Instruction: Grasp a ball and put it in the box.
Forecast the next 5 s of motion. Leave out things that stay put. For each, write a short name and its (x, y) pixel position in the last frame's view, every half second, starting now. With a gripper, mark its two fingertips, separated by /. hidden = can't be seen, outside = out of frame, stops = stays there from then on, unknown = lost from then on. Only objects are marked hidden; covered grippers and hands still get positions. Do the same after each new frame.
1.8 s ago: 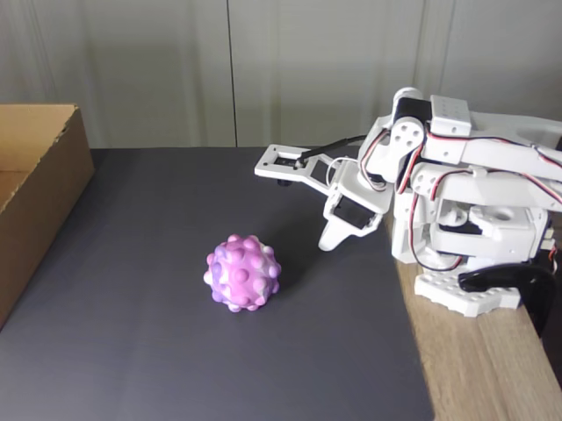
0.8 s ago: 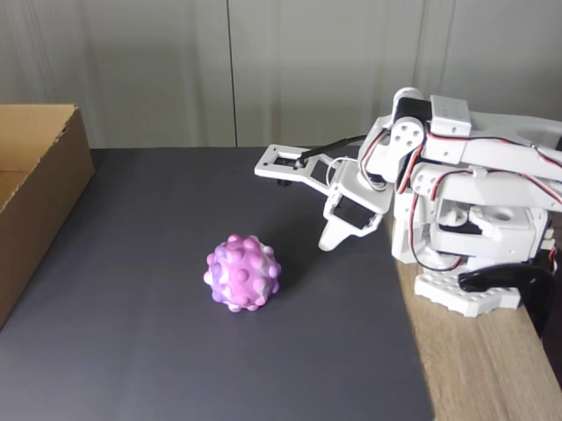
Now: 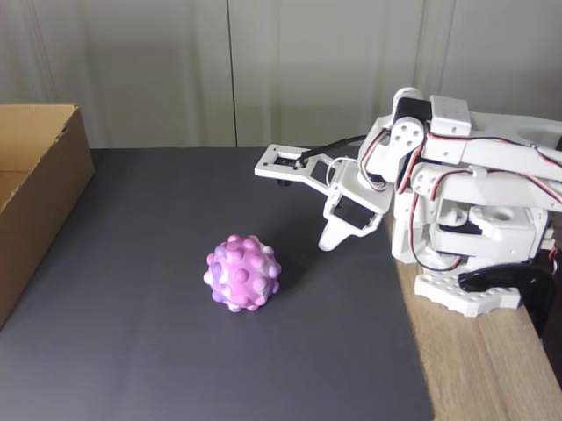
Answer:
gripper: (219, 132)/(219, 132) (219, 132)/(219, 132) (219, 132)/(219, 132) (219, 132)/(219, 132) (217, 136)/(217, 136) (213, 138)/(213, 138) (207, 89)/(207, 89) (173, 42)/(173, 43) (128, 57)/(131, 74) (127, 72)/(141, 125) (134, 115)/(154, 173)

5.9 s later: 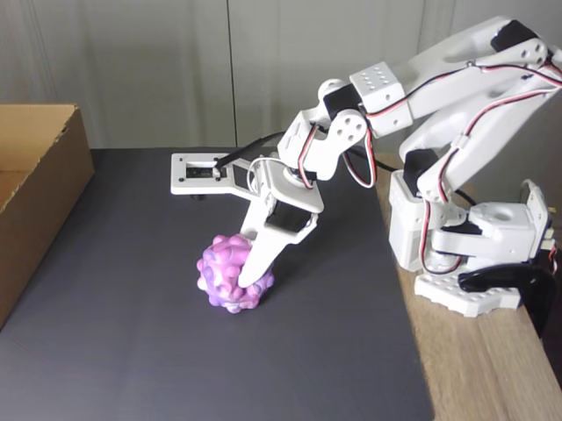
pink and purple bumpy ball: (234, 274) (172, 195) (79, 89) (12, 63) hidden hidden hidden hidden hidden hidden (2, 175)
gripper: (119, 130)/(128, 156) (122, 19)/(124, 51) outside outside outside outside outside outside outside outside outside

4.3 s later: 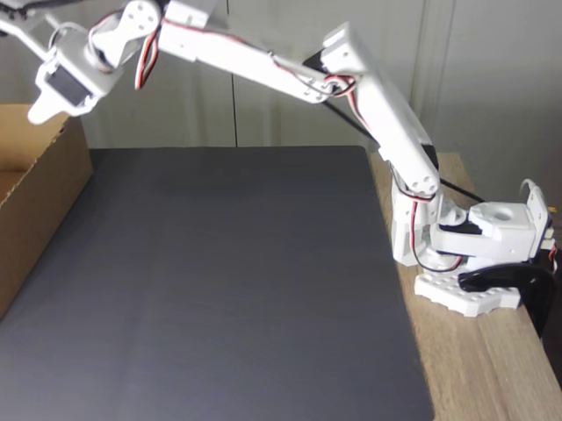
gripper: outside outside outside outside outside (214, 14)/(214, 15) (202, 106)/(202, 107) (204, 138)/(204, 138) (207, 164)/(208, 164) stops

